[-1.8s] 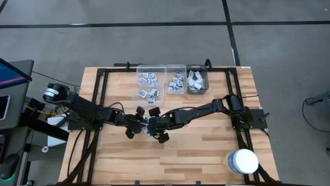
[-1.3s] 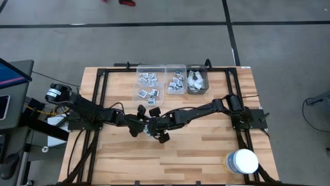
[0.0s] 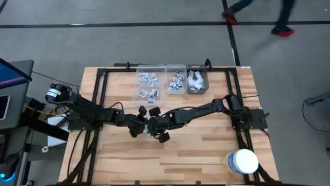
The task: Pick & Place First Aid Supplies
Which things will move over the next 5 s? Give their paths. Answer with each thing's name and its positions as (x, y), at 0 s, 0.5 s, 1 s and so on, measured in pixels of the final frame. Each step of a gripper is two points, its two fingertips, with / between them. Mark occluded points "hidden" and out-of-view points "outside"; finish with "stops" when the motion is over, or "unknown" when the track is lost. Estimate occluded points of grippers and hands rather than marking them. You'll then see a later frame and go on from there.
small white first aid packet: hidden hidden (146, 93) (149, 76) (145, 74) stops
robot's left gripper: (151, 122)/(151, 122) (151, 118)/(150, 118) (145, 92)/(145, 92) (148, 75)/(148, 75) (146, 71)/(147, 72) (144, 75)/(145, 78) (143, 94)/(143, 98) (140, 112)/(140, 115) stops
robot's right gripper: (152, 125)/(152, 124) (158, 127)/(157, 122) (164, 127)/(164, 123) (166, 120)/(166, 116) (169, 115)/(169, 111) (170, 106)/(171, 103) (179, 105)/(180, 101) (173, 115)/(174, 112) (160, 125)/(160, 121) stops

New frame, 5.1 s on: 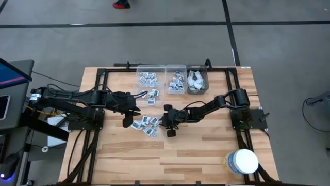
square white and gray packet: (154, 121) (153, 122) (153, 122) (156, 118) (156, 113) (156, 112) (157, 112) (156, 112) (156, 112) stops
robot's left gripper: (140, 111)/(140, 114) (140, 111)/(141, 114) (140, 111)/(141, 114) (140, 111)/(141, 114) (146, 111)/(147, 114) (152, 110)/(154, 112) (154, 110)/(155, 112) (154, 108)/(155, 110) (153, 105)/(155, 106) stops
robot's right gripper: (159, 124)/(159, 120) (158, 126)/(158, 123) (158, 126)/(158, 126) (160, 121)/(160, 121) (158, 114)/(158, 114) stops

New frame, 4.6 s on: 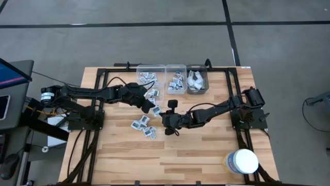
square white and gray packet: (156, 111) (156, 109) (155, 106) (155, 101) (156, 98) (156, 96) stops
robot's left gripper: (153, 105)/(155, 106) (153, 104)/(155, 105) (153, 104)/(155, 106) (154, 103)/(155, 103) (151, 91)/(152, 92) (148, 88)/(150, 90) (149, 98)/(150, 101) (150, 103)/(150, 106) (144, 103)/(145, 106) (140, 107)/(140, 111) (137, 111)/(137, 114)
robot's right gripper: (160, 114)/(160, 114) (159, 112)/(159, 112) (158, 107)/(158, 107) (157, 104)/(157, 104) (158, 101)/(159, 98) (160, 101)/(161, 98) (160, 104)/(161, 100) (163, 109)/(164, 105) (165, 119)/(166, 115) (157, 134)/(157, 130) (153, 143)/(152, 140)

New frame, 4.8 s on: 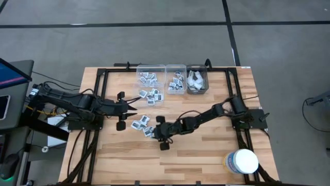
small white first aid packet: (153, 135) (153, 135) (153, 135) (154, 135) (156, 130) (159, 118) (162, 107) (163, 102) (163, 101) (163, 97) (161, 88)
robot's left gripper: (137, 110)/(137, 113) (136, 111)/(136, 114) (136, 111)/(136, 114) (136, 111)/(136, 114) (136, 111)/(136, 114) (136, 111)/(137, 114) (150, 97)/(151, 99) (163, 96)/(163, 97) (164, 95)/(165, 96) (164, 93)/(164, 93) (162, 85)/(162, 85)
robot's right gripper: (153, 140)/(152, 137) (155, 144)/(154, 140) (155, 138)/(154, 135) (156, 139)/(156, 138) (159, 137)/(159, 137) (166, 116)/(166, 116) (166, 107)/(166, 107) (165, 105)/(165, 105) (165, 104)/(165, 104) (165, 103)/(165, 103) (166, 104)/(166, 99)

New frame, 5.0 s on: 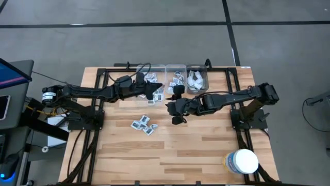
small white first aid packet: (161, 88) (153, 73) (154, 77) (160, 81) stops
small white first aid packet: (154, 127) (154, 127) (154, 127) (154, 127) (154, 127) (154, 127) (153, 127) (153, 127) (153, 127) (154, 125) (155, 116)
robot's left gripper: (162, 85)/(162, 85) (148, 62)/(149, 63) (147, 63)/(148, 64) (145, 68)/(146, 69) (149, 98)/(149, 100) (147, 112)/(147, 113) stops
robot's right gripper: (166, 104)/(166, 99) (171, 104)/(173, 98) (172, 104)/(174, 98) (172, 103)/(173, 98) (164, 107)/(165, 102) (155, 117)/(155, 113) (156, 127)/(156, 123) (154, 131)/(154, 127) (153, 130)/(153, 128) (156, 128)/(156, 128) (157, 118)/(157, 118)

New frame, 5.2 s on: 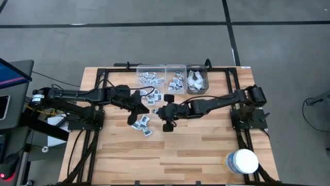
small white first aid packet: (155, 111) (155, 108) (156, 108) (156, 107) (155, 105) (155, 102) (153, 100) (152, 101) stops
robot's left gripper: (149, 111)/(149, 112) (150, 101)/(151, 102) (156, 103)/(157, 103) (156, 104)/(158, 104) (157, 106)/(158, 107) (157, 101)/(157, 102) (152, 88)/(153, 89) (150, 90)/(152, 92) (140, 112)/(141, 115) (136, 124)/(137, 127) (136, 126)/(137, 128)
robot's right gripper: (157, 113)/(157, 113) (157, 110)/(157, 110) (158, 109)/(158, 109) (158, 109)/(158, 109) (159, 108)/(159, 108) (159, 108)/(159, 107) (162, 111)/(163, 106) (164, 113)/(165, 108) (167, 112)/(168, 107) (167, 107)/(169, 103) (169, 105)/(169, 101)

